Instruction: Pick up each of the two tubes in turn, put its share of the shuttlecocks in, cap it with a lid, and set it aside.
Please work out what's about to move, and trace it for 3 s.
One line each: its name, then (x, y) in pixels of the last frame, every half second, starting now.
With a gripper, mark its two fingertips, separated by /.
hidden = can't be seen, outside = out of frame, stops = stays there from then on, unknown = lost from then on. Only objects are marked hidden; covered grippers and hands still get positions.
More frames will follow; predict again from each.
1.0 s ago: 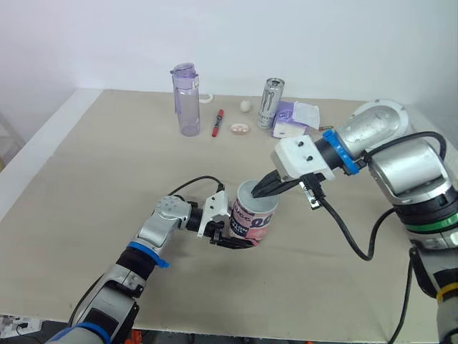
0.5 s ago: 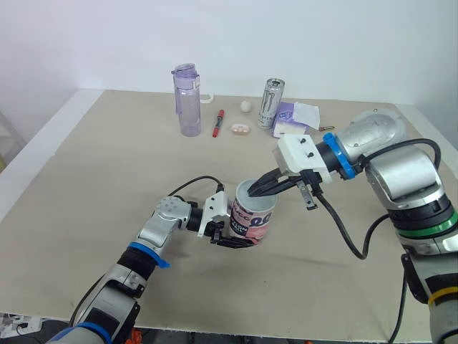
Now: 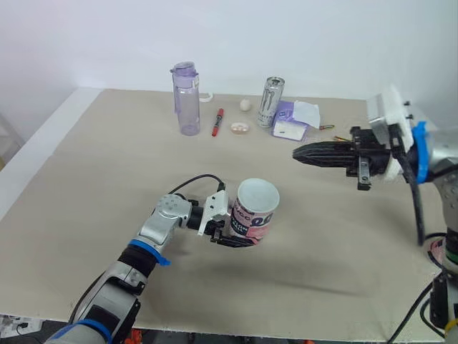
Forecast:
pink shuttlecock tube with white lid: (253, 213) (253, 213) (253, 213) (252, 211) (247, 205) (271, 200) (382, 189)
left gripper: (255, 244)/(257, 215) (248, 244)/(250, 213) (238, 245)/(241, 210) (225, 244)/(227, 210) (223, 247)/(223, 211) (225, 244)/(223, 209) (240, 236)/(236, 201)
right gripper: (293, 152)/(293, 157) (286, 191)/(282, 212) (275, 221)/(268, 254) (249, 213)/(240, 245) (234, 208)/(224, 236) (258, 202)/(245, 225) (366, 193)/(339, 201)

